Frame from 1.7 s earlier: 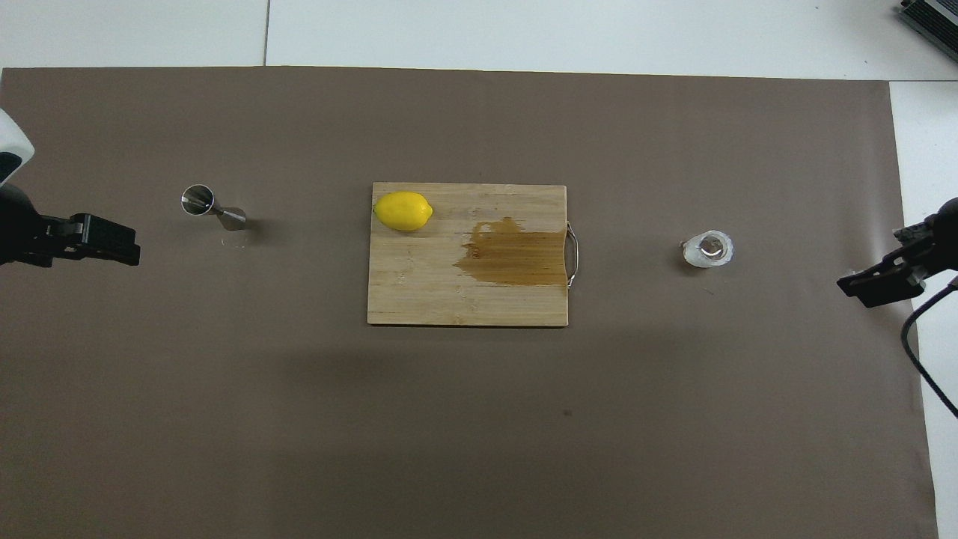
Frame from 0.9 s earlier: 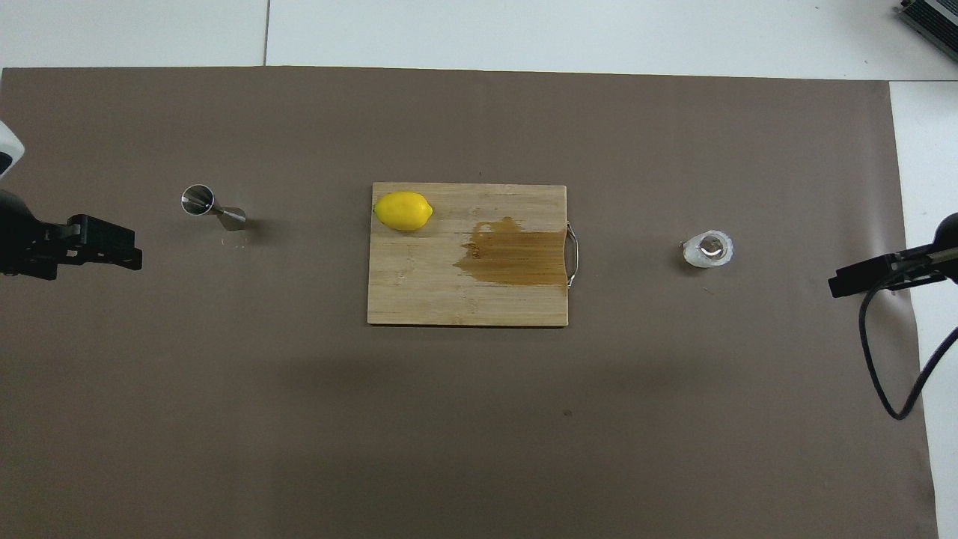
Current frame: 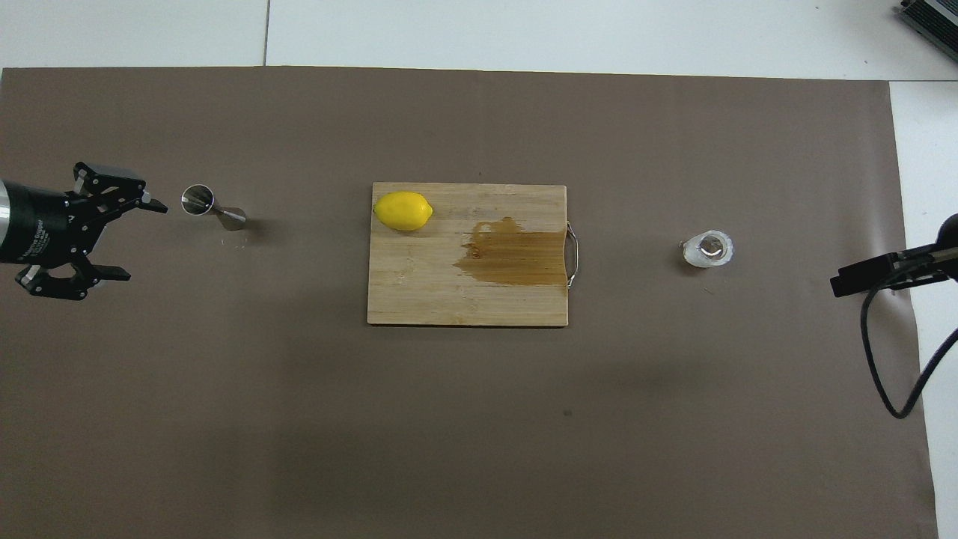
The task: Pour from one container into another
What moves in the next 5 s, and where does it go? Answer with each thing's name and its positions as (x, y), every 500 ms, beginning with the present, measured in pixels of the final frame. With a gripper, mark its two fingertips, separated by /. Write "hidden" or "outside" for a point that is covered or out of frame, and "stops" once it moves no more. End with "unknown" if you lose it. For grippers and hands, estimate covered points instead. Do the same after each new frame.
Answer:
robot's left gripper: (158, 208)/(124, 270) (160, 196)/(173, 262) (134, 191)/(183, 233) (140, 195)/(193, 217) (167, 201)/(219, 214) (173, 201)/(226, 214) (175, 199)/(229, 211) (174, 199)/(227, 210) (178, 198)/(219, 205) stops

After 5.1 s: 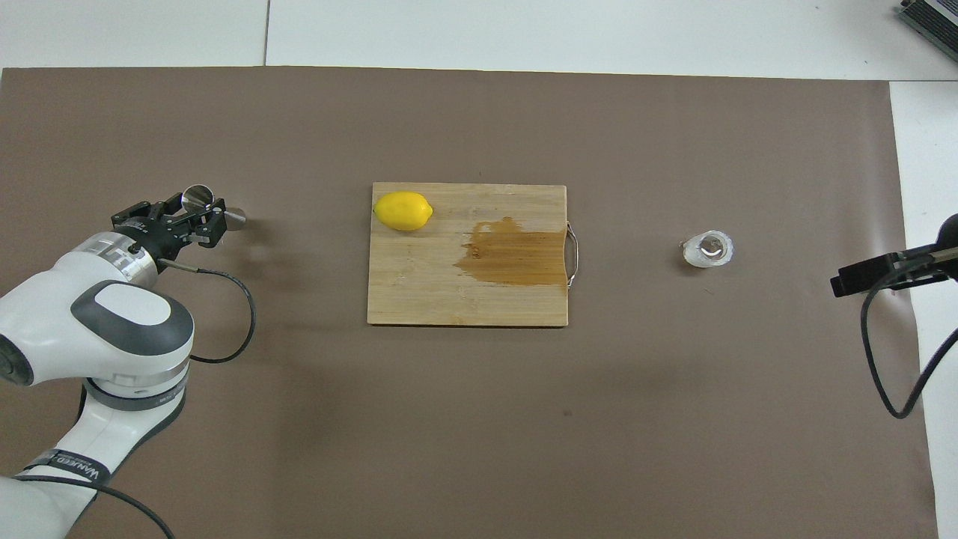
steel jigger: (213, 207) (213, 207) (213, 207) (216, 200) (226, 188) (257, 173) (323, 178) (392, 191) (458, 214) (503, 230) (526, 245)
robot's left gripper: (180, 196)/(218, 201) (183, 194)/(219, 199) (186, 194)/(217, 198) (186, 193)/(217, 197) (194, 172)/(224, 176) (229, 157)/(259, 164) (301, 161)/(331, 171) (382, 177)/(412, 192) (438, 198)/(467, 217) (498, 211)/(524, 233) (518, 231)/(542, 253)

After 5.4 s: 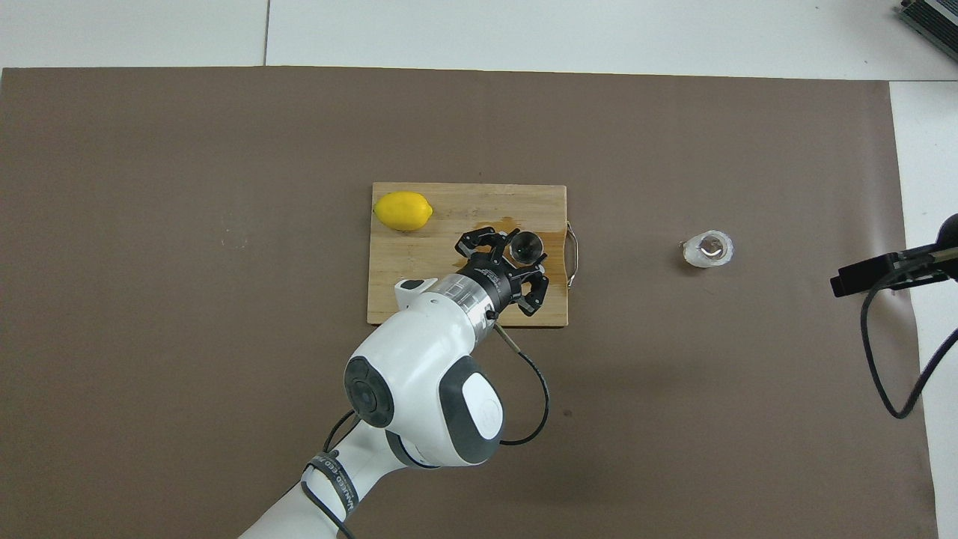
robot's left gripper: (516, 231)/(541, 253) (515, 234)/(539, 255) (515, 232)/(544, 259) (506, 219)/(549, 260) (477, 172)/(522, 219) (434, 137)/(459, 203) (415, 157)/(404, 224) (337, 182)/(284, 222) (238, 214)/(169, 221) (167, 227)/(92, 229) (138, 238)/(59, 236)
robot's right gripper: (913, 274)/(839, 286) (913, 274)/(839, 286) (913, 274)/(839, 286) (913, 274)/(839, 286) (913, 274)/(839, 286) (913, 274)/(839, 286) (938, 268)/(862, 275) outside/(950, 279) (954, 266)/(888, 286) (907, 224)/(865, 271) (810, 206)/(789, 253)

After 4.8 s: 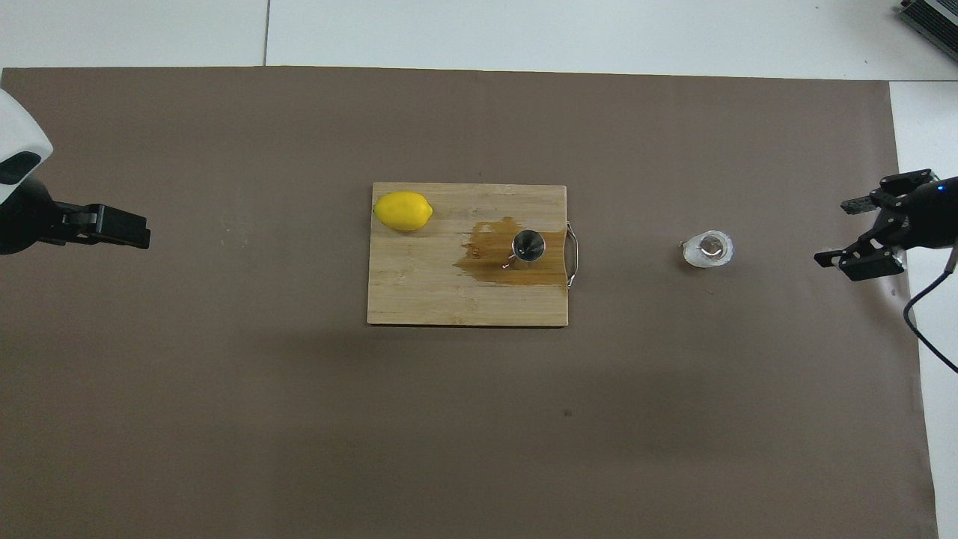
small clear glass: (708, 249) (708, 249) (708, 249) (708, 249) (707, 248) (696, 239) (663, 212) (643, 213) (613, 222) (588, 231) (566, 231)
robot's left gripper: (142, 238)/(63, 236) (137, 246)/(58, 243) (91, 248)/(7, 249) (87, 246)/(1, 248) (92, 251)/(6, 254) stops
robot's right gripper: (845, 209)/(820, 257) (761, 213)/(743, 259) (732, 228)/(719, 274) (712, 227)/(700, 272) (700, 233)/(692, 266) (686, 228)/(680, 253) (654, 203)/(645, 229) (635, 205)/(627, 233) (605, 211)/(598, 240) (584, 219)/(579, 249) (566, 216)/(564, 247)

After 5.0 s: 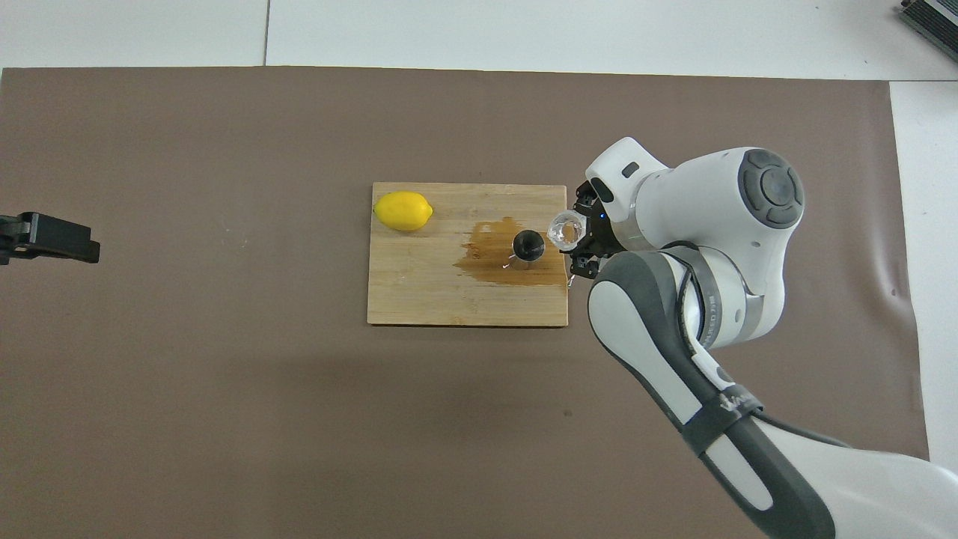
small clear glass: (567, 231) (550, 234) (552, 234) (546, 234) (545, 235) (545, 236) (547, 236) (552, 235) (552, 231) (577, 218) (621, 223)
robot's right gripper: (568, 216)/(566, 248) (554, 215)/(554, 247) (558, 213)/(561, 245) (551, 208)/(556, 239) (552, 207)/(557, 239) (552, 209)/(558, 240) (555, 209)/(560, 240) (558, 208)/(563, 239) (556, 209)/(558, 240) (568, 202)/(567, 234) (626, 198)/(622, 228)

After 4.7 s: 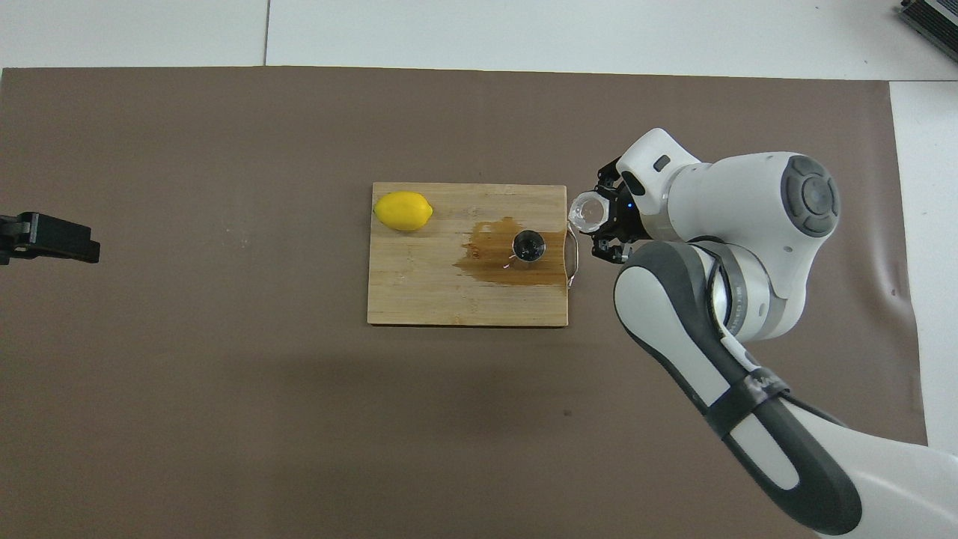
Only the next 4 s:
small clear glass: (588, 213) (651, 232) (698, 246) stops
robot's right gripper: (586, 196)/(584, 228) (662, 211)/(656, 240) (690, 236)/(686, 263) (693, 219)/(684, 261) (701, 217)/(688, 268) (720, 228)/(692, 268) (799, 255)/(746, 281) (886, 306)/(811, 314) (927, 280)/(848, 284)

